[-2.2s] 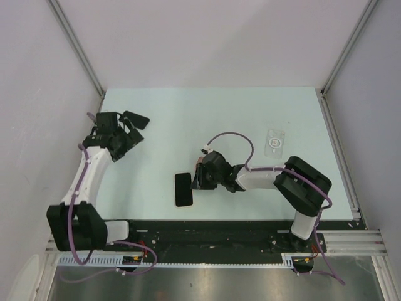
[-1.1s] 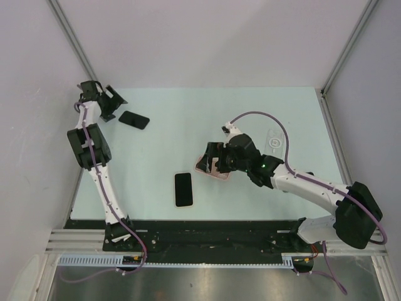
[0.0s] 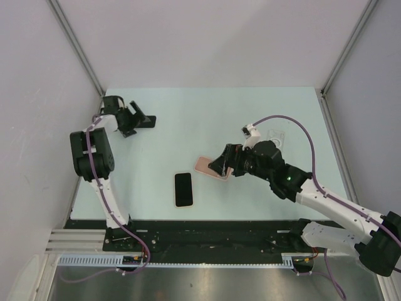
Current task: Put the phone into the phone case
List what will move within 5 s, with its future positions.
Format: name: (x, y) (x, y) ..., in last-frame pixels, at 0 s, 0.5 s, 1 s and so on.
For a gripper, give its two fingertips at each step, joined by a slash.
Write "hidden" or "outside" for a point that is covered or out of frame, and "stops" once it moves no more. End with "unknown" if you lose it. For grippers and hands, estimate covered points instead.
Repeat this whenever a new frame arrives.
black phone: (140, 122) (140, 122) (140, 122) (140, 123) (143, 131) (145, 132) (148, 136) (161, 142) (176, 147) (187, 151) (199, 154)
robot's left gripper: (137, 131)/(149, 120) (134, 107)/(148, 98) (136, 113)/(149, 104) (133, 117)/(147, 108) (135, 133)/(150, 125) (138, 138)/(155, 134) (141, 139)/(155, 137) (155, 149)/(168, 146) (180, 157)/(191, 154) (188, 160)/(200, 158) (189, 161)/(202, 159)
robot's right gripper: (210, 165)/(226, 163) (210, 168)/(226, 166) (214, 163)/(230, 163) (214, 164)/(230, 162) (218, 164)/(234, 162) (221, 167)/(237, 164) (220, 167)/(236, 165) (211, 154)/(225, 158) (205, 151)/(212, 155) (202, 149)/(206, 152) (203, 152)/(203, 152)

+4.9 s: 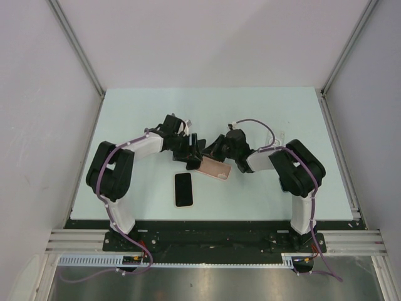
black phone: (196, 154) (221, 152) (246, 150) (263, 149) (266, 152) (266, 152) (263, 156) (260, 161) (243, 168) (230, 170) (226, 171)
robot's left gripper: (190, 161)/(202, 159) (189, 148)/(204, 148) (197, 135)/(207, 142) (216, 144)/(221, 153) (216, 150)/(219, 159) (214, 154)/(217, 161) (214, 156)/(214, 156) (208, 173)/(208, 173) (210, 174)/(217, 173) (208, 170)/(208, 170) (212, 181)/(212, 181)
robot's right gripper: (202, 152)/(202, 152) (217, 143)/(217, 143) (248, 136)/(248, 136) (273, 148)/(273, 148) (272, 151)/(272, 151) (273, 151)/(273, 151) (273, 152)/(273, 152) (267, 158)/(267, 158) (251, 164)/(251, 164) (235, 167)/(235, 167) (231, 170)/(231, 170)

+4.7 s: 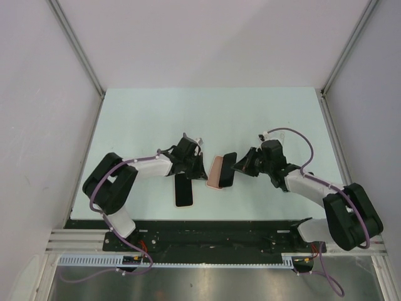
pink phone case: (217, 172) (220, 173) (222, 174) stops
robot's left gripper: (207, 178)/(207, 178) (214, 182)/(214, 182) (211, 179)/(211, 179) (213, 167)/(213, 167) (214, 167)/(214, 167) (212, 173)/(214, 173) (211, 174)/(217, 173) (217, 176)/(220, 175) stops
robot's right gripper: (233, 167)/(233, 167) (230, 170)/(230, 170) (230, 170)/(230, 170) (231, 171)/(231, 171) (229, 171)/(229, 171) (229, 171)/(234, 173) (232, 170)/(242, 175) (226, 171)/(237, 175) (227, 167)/(235, 174) (227, 168)/(231, 173) (229, 172)/(229, 172)

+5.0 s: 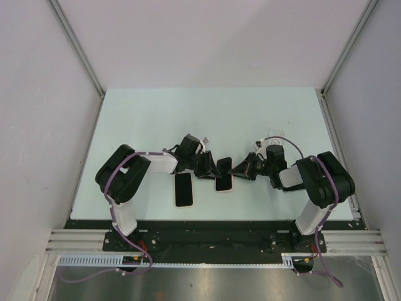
black phone: (224, 174) (224, 175) (224, 164) (217, 162) (212, 164) (212, 164) (212, 162) (209, 168) (207, 175) (206, 182) (206, 181)
pink phone case: (224, 175) (224, 176) (224, 164) (217, 162) (212, 164) (212, 164) (212, 162) (209, 168) (207, 175) (206, 182) (206, 181)
robot's left gripper: (216, 178)/(221, 176) (216, 178)/(220, 177) (205, 158)/(213, 157) (204, 163)/(210, 163) (210, 164)/(212, 164) (211, 164)/(211, 164) (210, 162)/(211, 162) (208, 164)/(209, 164) (205, 178)/(206, 178) (205, 182)/(206, 183) (204, 181)/(204, 182)
robot's right gripper: (229, 172)/(229, 172) (228, 174)/(228, 174) (229, 163)/(229, 163) (222, 159)/(222, 160) (217, 163)/(217, 163) (219, 173)/(219, 174) (219, 178)/(219, 179) (218, 178)/(219, 179) (220, 164)/(223, 161) (215, 167)/(216, 166) (215, 165)/(215, 165)

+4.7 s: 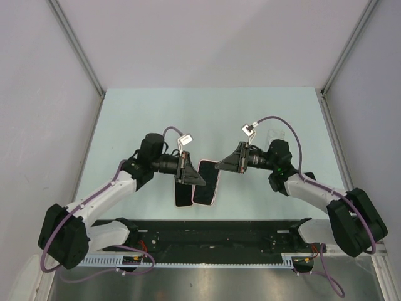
black phone: (206, 182) (206, 180) (206, 177) (207, 176) (213, 178) (211, 186) stops
pink phone case: (206, 182) (206, 180) (206, 177) (207, 176) (213, 178) (211, 186) stops
robot's left gripper: (205, 182)/(205, 182) (203, 181)/(203, 181) (205, 177)/(205, 177) (203, 175)/(207, 175) (182, 165)/(197, 169) (158, 156)/(178, 161) stops
robot's right gripper: (215, 165)/(215, 165) (213, 167)/(217, 165) (212, 175)/(214, 175) (213, 173)/(213, 173) (222, 176)/(222, 176) (216, 184)/(216, 184) (215, 185)/(216, 185) (237, 159)/(253, 165) (292, 165)/(305, 182) (279, 150)/(296, 161) (269, 145)/(288, 151)

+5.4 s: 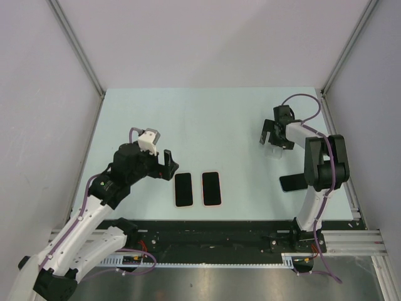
clear phone case: (274, 144) (268, 144) (256, 151) (230, 166) (225, 162) (225, 167) (222, 178) (226, 189) (231, 192) stops
robot's left gripper: (157, 158)/(177, 164) (159, 159)/(178, 165) (173, 165)/(188, 167) (194, 157)/(204, 157) (215, 148)/(221, 146) (224, 147)/(224, 147) (228, 161)/(228, 161) (233, 173)/(233, 173) (240, 178)/(241, 177) (231, 176)/(249, 173) (202, 155)/(222, 158)
robot's right gripper: (265, 144)/(284, 148) (267, 144)/(282, 147) (247, 150)/(260, 153) (229, 166)/(235, 170) (224, 164)/(228, 167) (225, 163)/(229, 165) (253, 152)/(264, 160) (264, 158)/(277, 169) (275, 162)/(288, 177) (297, 172)/(309, 191) (302, 171)/(312, 189)

